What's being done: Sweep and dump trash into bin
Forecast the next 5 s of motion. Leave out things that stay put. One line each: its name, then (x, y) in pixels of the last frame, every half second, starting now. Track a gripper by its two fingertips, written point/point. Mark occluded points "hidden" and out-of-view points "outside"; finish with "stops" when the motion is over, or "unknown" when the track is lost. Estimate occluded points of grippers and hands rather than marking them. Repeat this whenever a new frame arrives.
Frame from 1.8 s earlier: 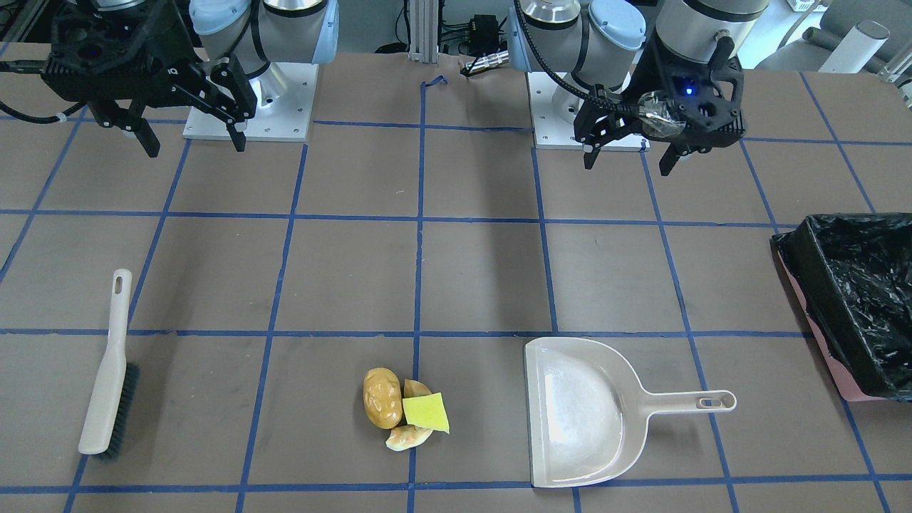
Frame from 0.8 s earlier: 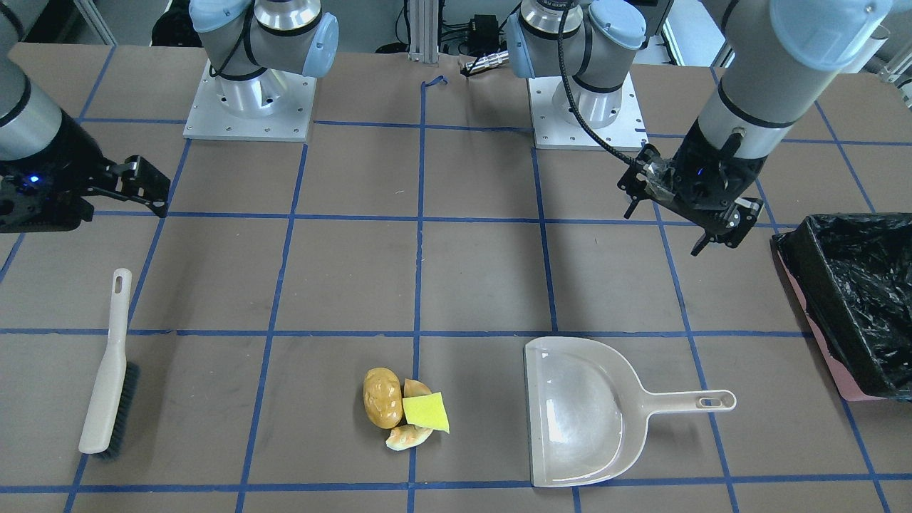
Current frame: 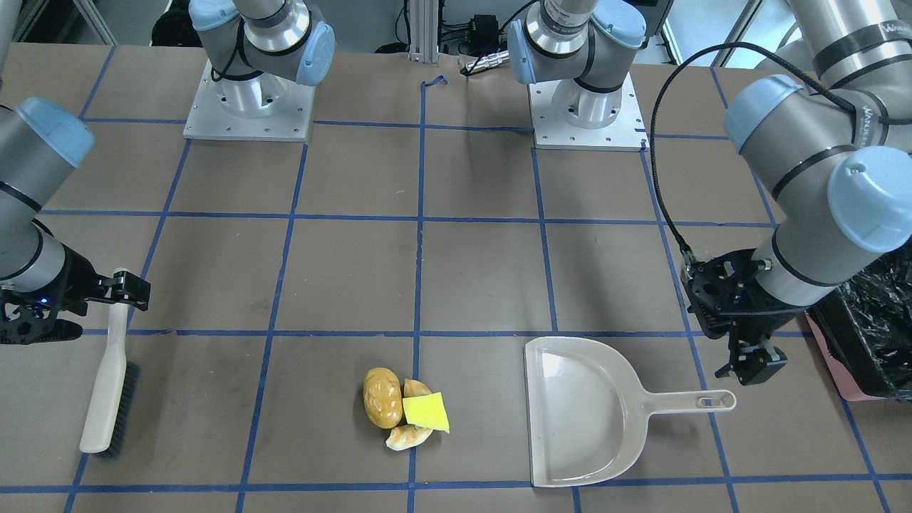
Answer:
white hand brush: (110, 366) (109, 366) (109, 366) (143, 370) (212, 378) (279, 386) (313, 379) (346, 372) (380, 365) (404, 367) (423, 371)
brown potato: (382, 398) (382, 398) (382, 398) (382, 398) (382, 398) (382, 398) (390, 396) (398, 394) (406, 392) (432, 396) (451, 402)
yellow and green sponge: (426, 413) (426, 413) (426, 413) (426, 413) (426, 413) (426, 413) (431, 417) (437, 421) (442, 425) (462, 444) (482, 450)
curved pale croissant: (409, 418) (409, 418) (409, 418) (409, 418) (409, 418) (409, 418) (412, 418) (416, 418) (419, 418) (438, 423) (459, 429)
robot's left gripper: (717, 370)/(691, 312) (723, 407)/(715, 349) (713, 422)/(703, 364) (709, 430)/(699, 373) (701, 429)/(691, 375) (693, 417)/(688, 386) (692, 413)/(688, 393) stops
robot's right gripper: (144, 305)/(87, 310) (152, 303)/(101, 308) (137, 306)/(114, 309) (135, 307)/(118, 307) (213, 310)/(196, 310) (301, 321)/(285, 319) (354, 321)/(339, 318) (379, 305)/(365, 302) (403, 301)/(389, 297) (423, 304)/(409, 301) (440, 307)/(426, 305)

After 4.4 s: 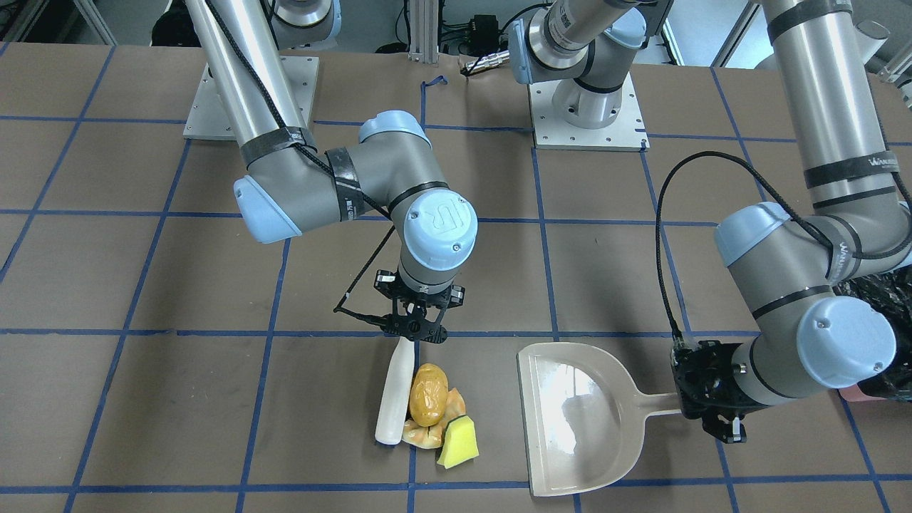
white hand brush: (400, 366) (420, 371) (439, 375) (466, 374) (493, 373) (518, 371) (508, 354) (497, 336) (486, 318) (334, 351) (207, 347)
white dustpan: (617, 418) (617, 418) (617, 418) (617, 418) (617, 418) (617, 418) (618, 418) (619, 418) (620, 419) (665, 410) (734, 377)
brown potato: (429, 395) (448, 401) (469, 406) (507, 404) (546, 402) (584, 400) (587, 398) (590, 395) (593, 392) (651, 374) (729, 335)
yellow and green sponge: (459, 443) (479, 449) (499, 455) (519, 459) (540, 462) (560, 466) (569, 468) (577, 470) (586, 472) (655, 461) (742, 427)
curved pale croissant: (435, 422) (455, 428) (477, 433) (509, 434) (541, 435) (573, 436) (574, 436) (576, 435) (577, 435) (633, 424) (712, 390)
robot's left gripper: (688, 413)/(683, 393) (687, 413)/(683, 393) (688, 413)/(683, 393) (689, 414)/(684, 393) (689, 413)/(684, 393) (687, 412)/(682, 392) (689, 411)/(684, 391) (690, 408)/(685, 388) (693, 410)/(687, 389) (736, 393)/(728, 373) (809, 348)/(799, 328)
robot's right gripper: (420, 304)/(406, 300) (438, 306)/(423, 304) (453, 317)/(438, 315) (470, 322)/(455, 321) (490, 315)/(475, 315) (519, 311)/(504, 312) (553, 307)/(538, 308) (564, 281)/(549, 281) (501, 252)/(486, 250) (366, 277)/(350, 275) (230, 282)/(213, 281)

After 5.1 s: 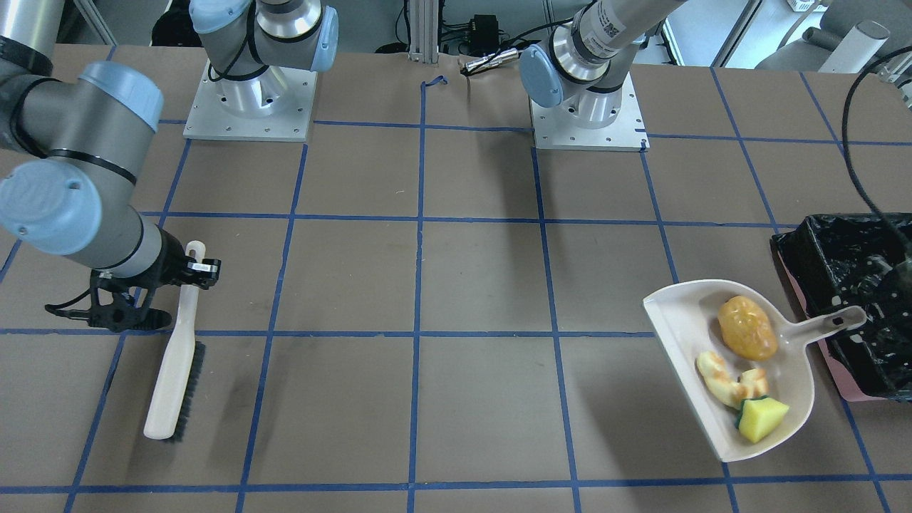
white hand brush: (180, 345) (133, 357) (90, 369) (97, 367) (104, 364) (108, 361) (109, 358) stops
white dustpan: (750, 369) (817, 333) (881, 298) (892, 274) (902, 250) (906, 245) (905, 256) (904, 266) (902, 276) (900, 283) (900, 289)
brown potato: (747, 326) (818, 297) (885, 269) hidden hidden hidden hidden hidden hidden hidden (900, 242)
yellow and green sponge: (762, 419) (833, 382) (899, 348) hidden hidden hidden hidden hidden hidden hidden (907, 291)
curved pale croissant: (730, 382) (803, 347) (871, 315) hidden hidden hidden hidden hidden hidden hidden (899, 277)
robot's left gripper: (827, 337)/(817, 317) (895, 308)/(883, 288) outside outside outside outside outside outside outside outside outside
robot's right gripper: (207, 283)/(191, 282) (132, 285)/(116, 285) (120, 308)/(104, 307) (128, 302)/(112, 302) (131, 301)/(114, 301) (138, 301)/(105, 301) (132, 300)/(92, 299) (78, 243)/(8, 242) (114, 201)/(35, 199) (234, 168)/(155, 169) (244, 166)/(166, 168)

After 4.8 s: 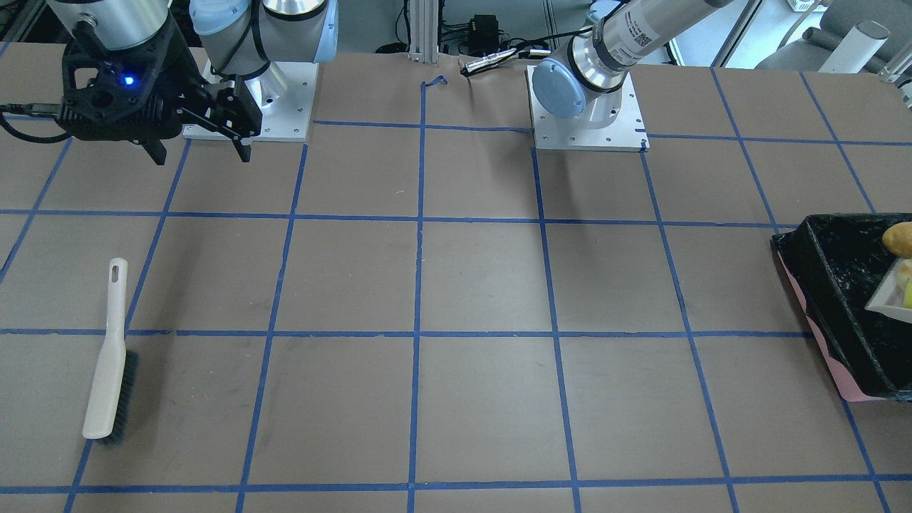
white dustpan: (899, 288) (901, 293) (902, 297) (903, 302) (899, 278) (894, 255) (872, 297) (830, 335) (756, 365) (682, 396) (630, 416)
brown potato: (905, 239) (889, 247) (873, 254) (857, 262) (856, 261) (855, 261) (855, 261) (855, 261) hidden hidden hidden
yellow and green sponge: (909, 292) (901, 290) (893, 288) (885, 286) (874, 293) (864, 299) hidden hidden hidden hidden hidden
curved pale croissant: (905, 275) (887, 281) (868, 286) (850, 292) hidden hidden hidden hidden hidden hidden hidden
robot's left gripper: outside outside outside outside outside outside outside outside (790, 403)/(783, 379) (730, 413)/(725, 391) (702, 423)/(698, 401)
robot's right gripper: (245, 159)/(167, 161) (244, 175)/(166, 177) (249, 182)/(174, 183) (249, 187)/(174, 188) (250, 188)/(177, 189) (245, 197)/(168, 197) stops

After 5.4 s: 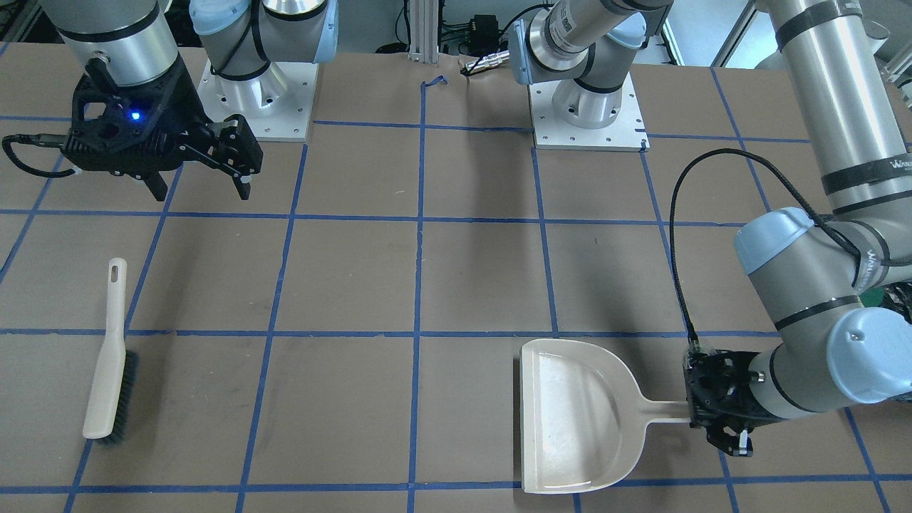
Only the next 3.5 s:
robot's left gripper: (692, 424)/(689, 403) (681, 419)/(679, 398) (689, 434)/(682, 389) (656, 404)/(642, 351) (624, 334)/(599, 283) (638, 250)/(592, 205) (646, 196)/(585, 164) (657, 186)/(586, 164)

